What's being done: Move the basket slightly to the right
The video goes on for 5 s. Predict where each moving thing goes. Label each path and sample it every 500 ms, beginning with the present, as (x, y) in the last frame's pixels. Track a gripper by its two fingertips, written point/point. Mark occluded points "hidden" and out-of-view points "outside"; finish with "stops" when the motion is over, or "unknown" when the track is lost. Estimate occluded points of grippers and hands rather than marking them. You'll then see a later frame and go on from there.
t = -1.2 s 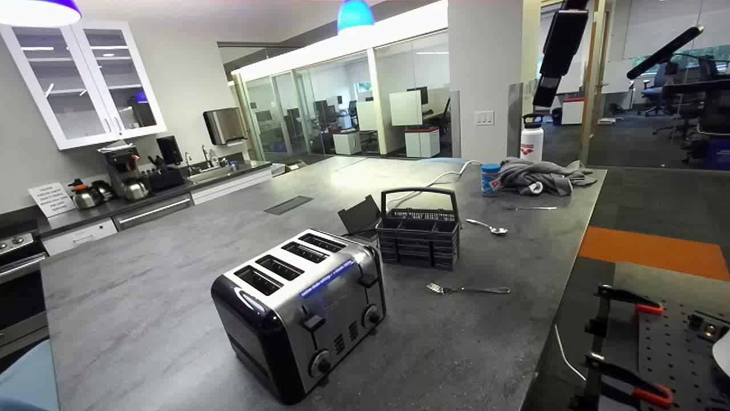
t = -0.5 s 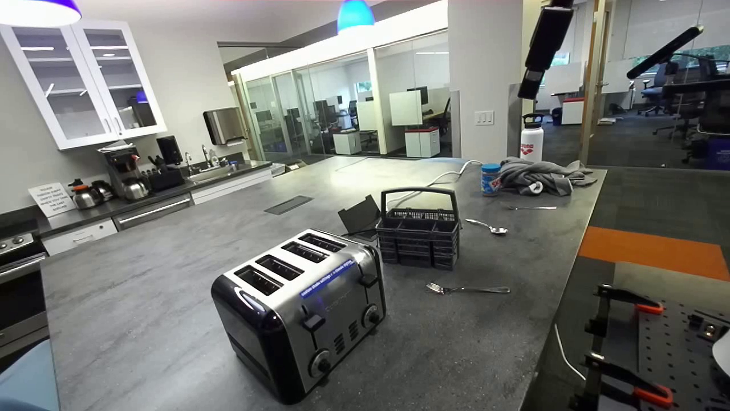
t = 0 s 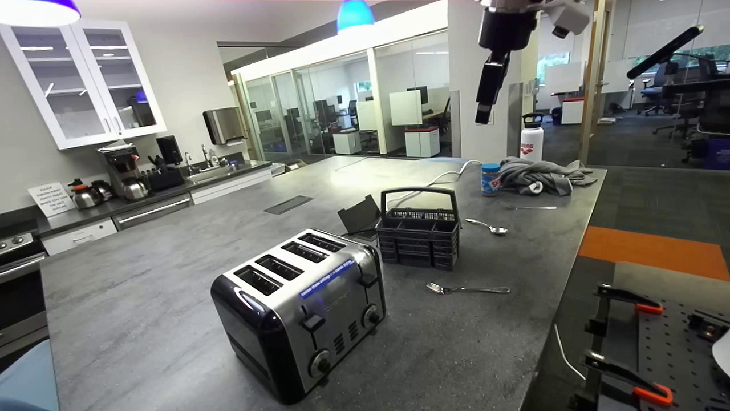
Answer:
dark gray cutlery basket: (419, 235) (419, 235) (419, 235) (419, 235) (419, 235) (419, 235) (419, 233) (421, 218) (423, 203) (432, 196) (445, 193)
gripper: (488, 104)/(481, 122) (459, 134)/(454, 152) (447, 151)/(439, 167) (446, 154)/(438, 169) (436, 170)/(429, 183) (427, 184)/(421, 195) (419, 196)/(418, 199) (418, 196)/(417, 197) (419, 169)/(417, 170) (435, 154)/(432, 154) (450, 157)/(447, 158)

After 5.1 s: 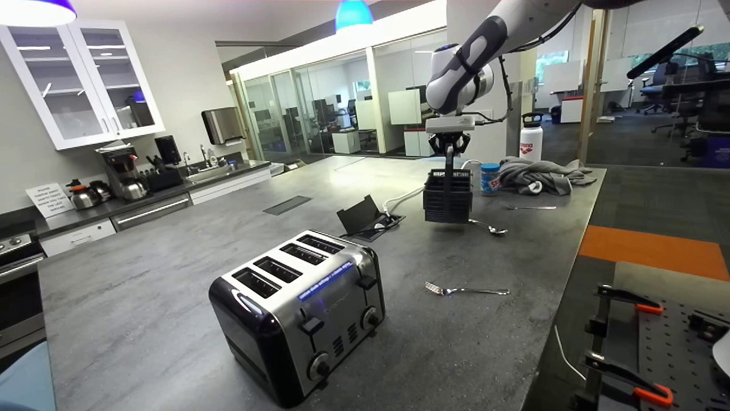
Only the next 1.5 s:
gripper: (451, 160)/(449, 161) (450, 167)/(447, 166) (449, 170)/(442, 170) (451, 148)/(429, 148)

